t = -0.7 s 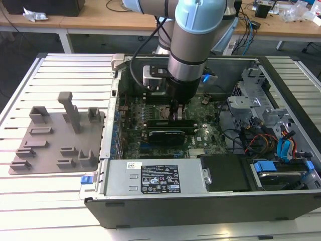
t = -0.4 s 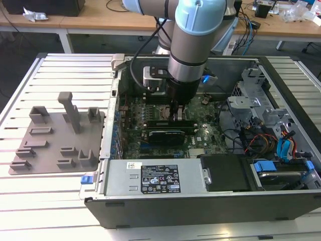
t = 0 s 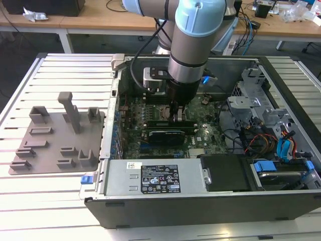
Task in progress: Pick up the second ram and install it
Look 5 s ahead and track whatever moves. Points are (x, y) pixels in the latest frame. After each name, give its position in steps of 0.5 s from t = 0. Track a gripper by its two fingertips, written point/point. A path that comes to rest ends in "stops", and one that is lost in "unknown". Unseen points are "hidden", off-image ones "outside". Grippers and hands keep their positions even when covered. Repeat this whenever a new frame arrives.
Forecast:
black robot gripper: (171, 124)/(171, 121) (173, 117)/(173, 113) (176, 113)/(176, 109) (181, 114)/(181, 109) (187, 115)/(187, 111) (191, 118)/(191, 115) (190, 121)/(190, 119) (188, 121)/(188, 118) (180, 120)/(180, 118) (165, 121)/(165, 118) (158, 122)/(158, 119)

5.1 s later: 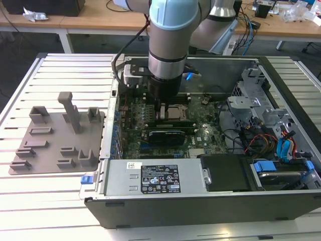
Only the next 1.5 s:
black robot gripper: (158, 122)/(158, 119) (163, 120)/(163, 117) (168, 117)/(168, 114) (173, 113)/(173, 110)

